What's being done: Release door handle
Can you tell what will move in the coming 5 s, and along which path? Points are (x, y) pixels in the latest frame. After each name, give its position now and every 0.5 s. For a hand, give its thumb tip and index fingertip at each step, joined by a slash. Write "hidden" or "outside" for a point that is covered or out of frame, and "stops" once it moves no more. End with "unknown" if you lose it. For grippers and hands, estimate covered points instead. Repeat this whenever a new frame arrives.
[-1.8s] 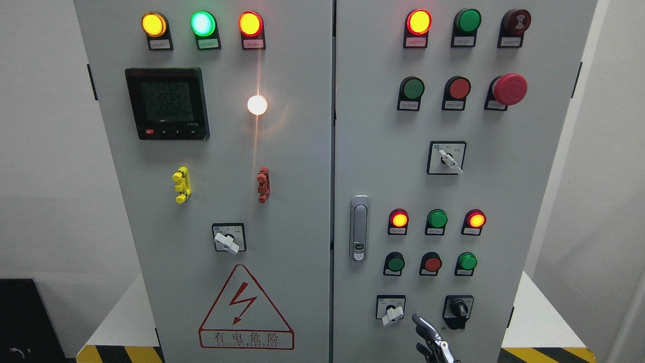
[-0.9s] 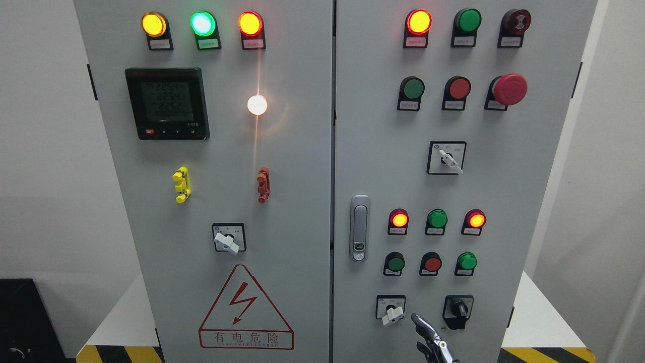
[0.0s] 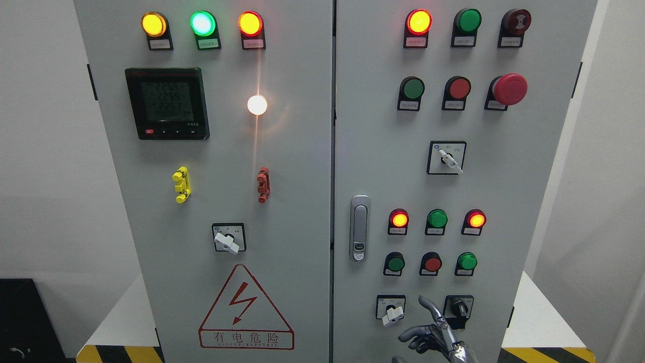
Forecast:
right robot hand: (395, 359)/(420, 298) (384, 351)/(412, 289) (375, 344)/(402, 281) (368, 339)/(391, 276) (365, 334)/(386, 270) (362, 326)/(381, 265) (352, 322)/(370, 260) (344, 319)/(361, 258) (339, 316)/(356, 255) (337, 312)/(356, 252) (339, 307)/(357, 248)

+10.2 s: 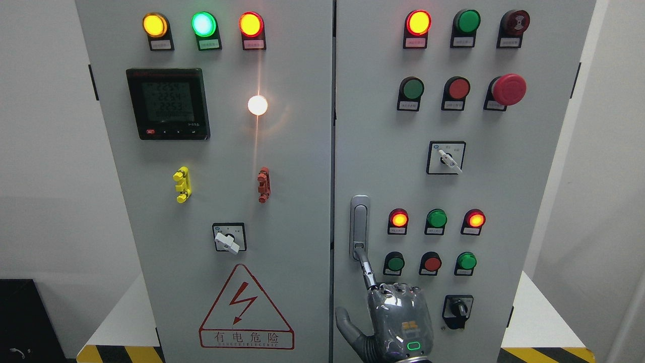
right robot hand: (340, 308)/(358, 247) (340, 310)/(358, 248) (340, 312)/(359, 251) (340, 313)/(359, 251) (340, 314)/(359, 251) (341, 314)/(359, 251) (341, 313)/(359, 251) (341, 310)/(359, 250) (341, 305)/(361, 248) (345, 309)/(362, 273) (352, 319)/(371, 303)

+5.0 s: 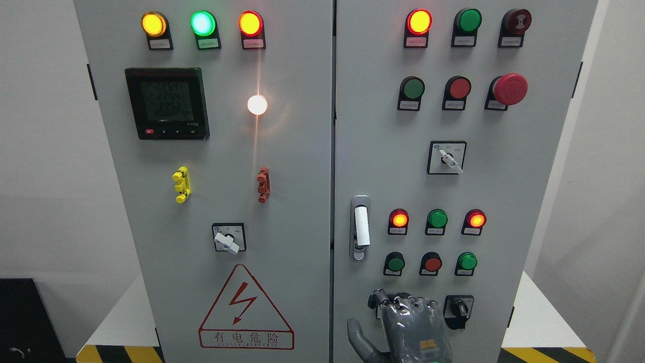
right robot hand: (352, 320)/(371, 304) (349, 324)/(382, 322) (350, 307)/(389, 316) (346, 289)/(385, 301) (343, 272)/(381, 285) (341, 261)/(379, 276) (341, 255)/(377, 270) (343, 250)/(379, 267) (344, 246)/(379, 264) (344, 243)/(378, 261) (345, 241)/(378, 260)

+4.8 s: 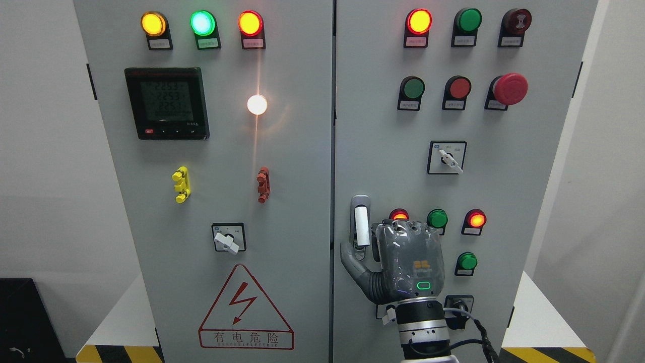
right robot hand: (345, 241)/(377, 260) (346, 240)/(379, 260) (348, 240)/(380, 259) (350, 239)/(382, 259) (351, 239)/(383, 259) (352, 239)/(385, 258) (353, 238)/(386, 258) stops

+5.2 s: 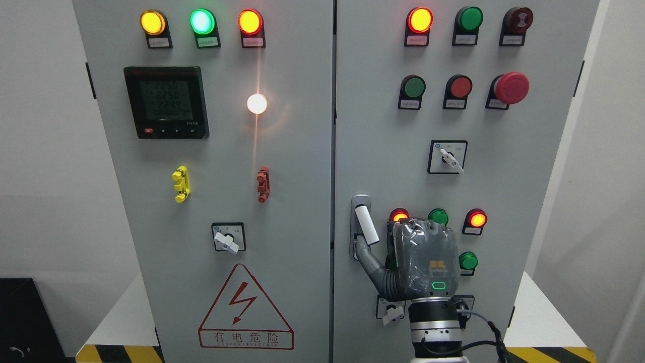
right robot hand: (360, 237)/(392, 257) (363, 235)/(395, 255) (365, 234)/(396, 253) (367, 234)/(398, 253) (371, 232)/(400, 253) (374, 231)/(402, 253) (375, 230)/(404, 253) (376, 228)/(405, 252) stops

